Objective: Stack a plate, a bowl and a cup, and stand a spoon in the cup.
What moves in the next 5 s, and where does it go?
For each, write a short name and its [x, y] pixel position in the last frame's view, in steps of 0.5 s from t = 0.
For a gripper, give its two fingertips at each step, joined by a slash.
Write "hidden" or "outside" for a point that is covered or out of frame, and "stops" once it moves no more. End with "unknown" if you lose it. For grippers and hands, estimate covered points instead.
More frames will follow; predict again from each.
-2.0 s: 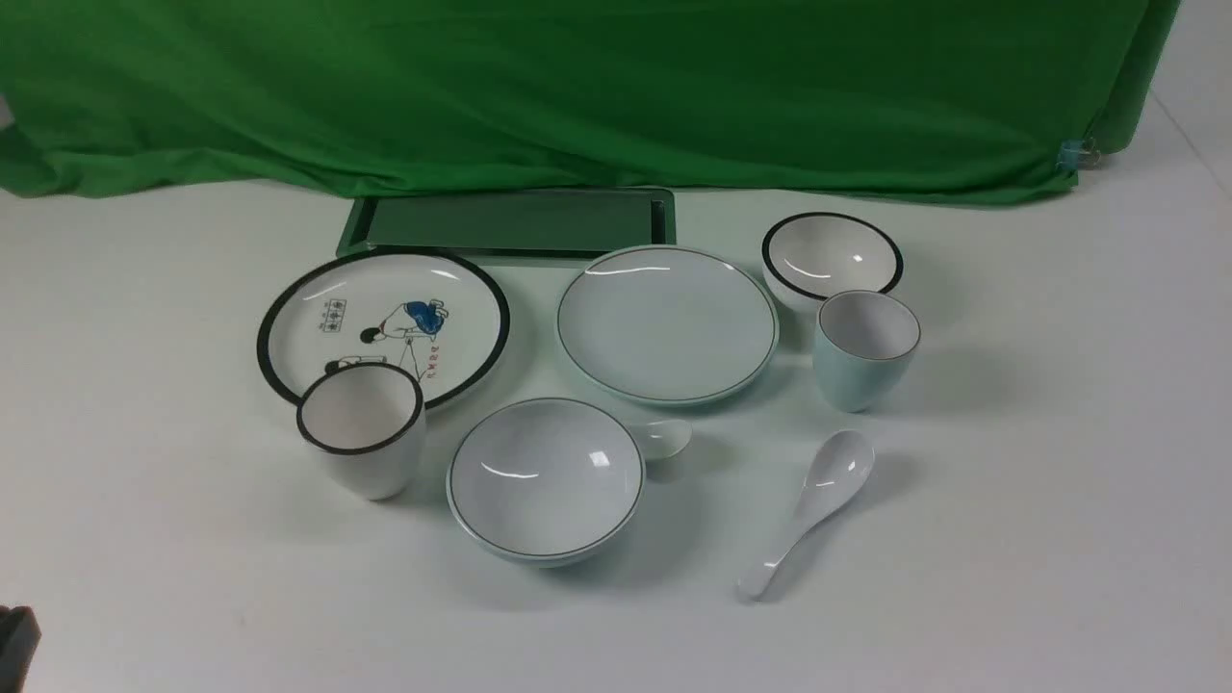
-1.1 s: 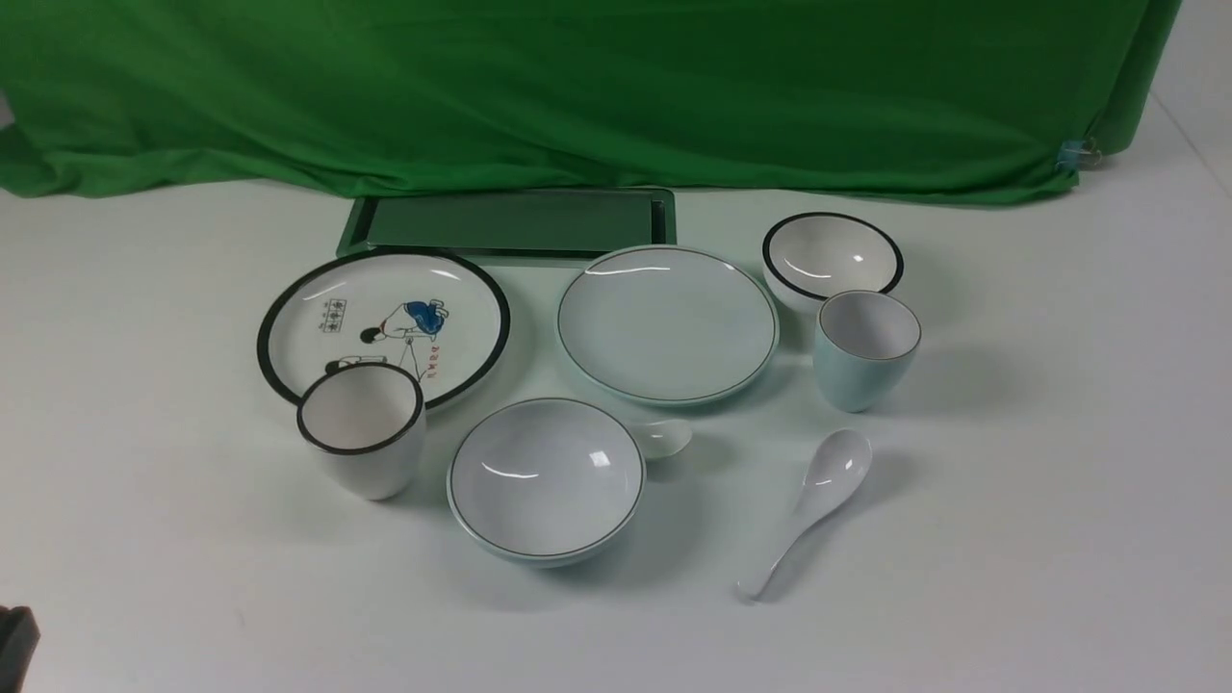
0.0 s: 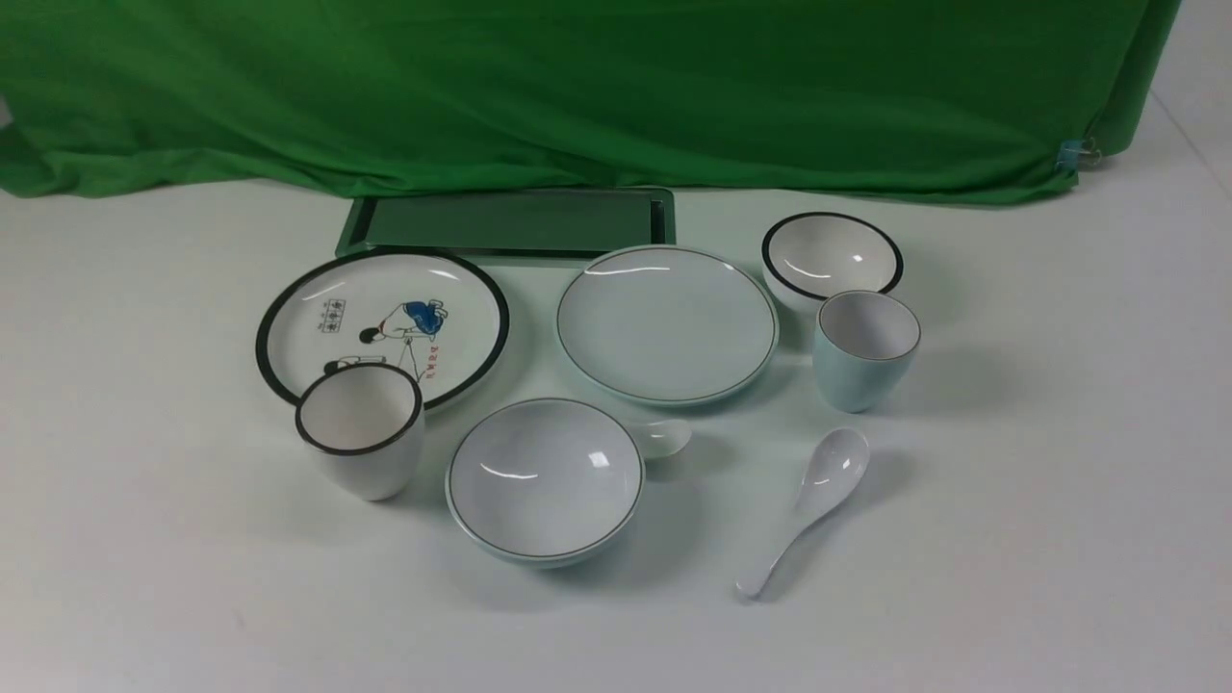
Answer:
pale blue bowl: [545, 481] [545, 481] [545, 481] [545, 481] [545, 481] [545, 483] [576, 441] [641, 343] [666, 293] [657, 275] [655, 277]
pale blue cup: [864, 350] [864, 350] [864, 350] [864, 350] [864, 350] [864, 350] [864, 350] [864, 350] [863, 350] [831, 328] [756, 273]
robot's left gripper: outside [112, 33]/[112, 33] [244, 169]/[244, 169] outside [461, 444]/[466, 446] [470, 399]/[530, 427] [512, 427]/[517, 430] [604, 230]/[607, 231] [597, 253]/[606, 257] [521, 138]/[575, 156] [240, 303]/[246, 306]
robot's right gripper: outside outside [1087, 422]/[1089, 420] [1057, 487]/[1059, 485] [988, 494]/[991, 493] [978, 503]/[982, 501] [973, 492]/[979, 488] [970, 488]/[979, 483] [946, 470]/[987, 451] [894, 310]/[957, 296] [886, 324]/[895, 321]

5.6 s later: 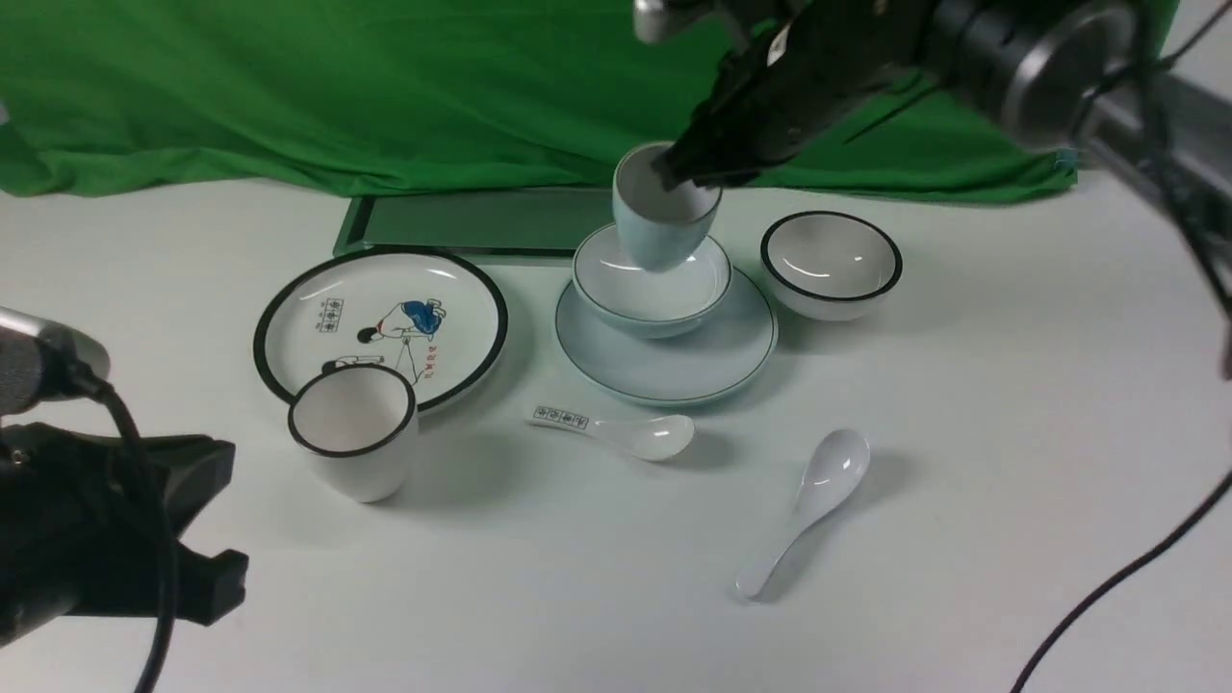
pale blue bowl: [653, 281] [672, 306] stops
pale blue cup: [666, 206] [689, 295] [678, 283] stops
plain white spoon: [810, 510] [810, 510] [810, 510] [810, 510] [816, 509] [797, 443] [683, 192] [654, 229] stops
robot's left gripper: [211, 457]/[215, 459] [214, 459]/[218, 460] [218, 449]/[221, 451] [218, 459]/[222, 461] [219, 460]/[223, 461] [221, 455]/[224, 457] [227, 430]/[231, 432] [223, 440]/[227, 441] [95, 364]/[100, 366] [69, 350]/[74, 352] [69, 352]/[74, 354]
robot's right gripper: [696, 174]/[705, 170] [714, 253]/[722, 248] [696, 241]/[735, 220] [807, 412]/[814, 352] [777, 584]/[762, 528] [719, 474]/[719, 448] [612, 98]/[635, 85] [611, 169]/[645, 146] outside [1151, 351]/[1153, 349] [1060, 691]/[1064, 688]

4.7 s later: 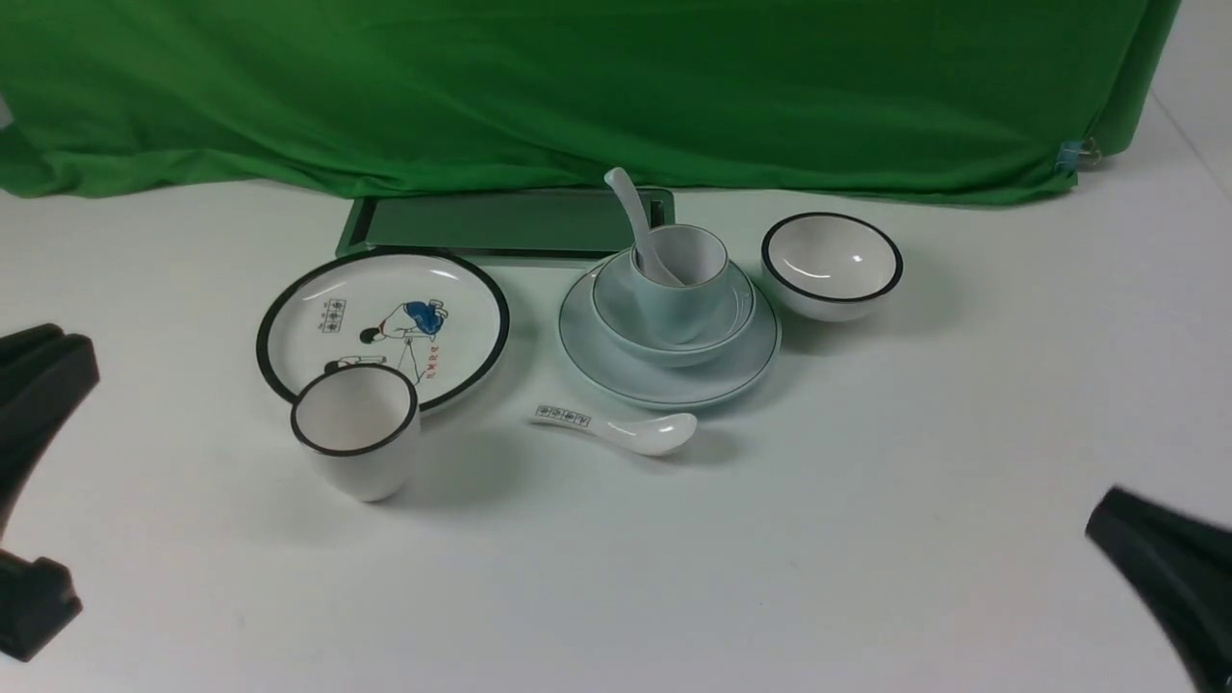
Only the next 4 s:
robot's left gripper: [69, 350]/[73, 352] [69, 351]/[73, 353] [68, 349]/[73, 351] [68, 349]/[73, 352] [47, 455]/[52, 457] [81, 641]/[85, 642] stops
robot's right gripper: [1106, 507]/[1109, 505] outside outside outside outside outside stops

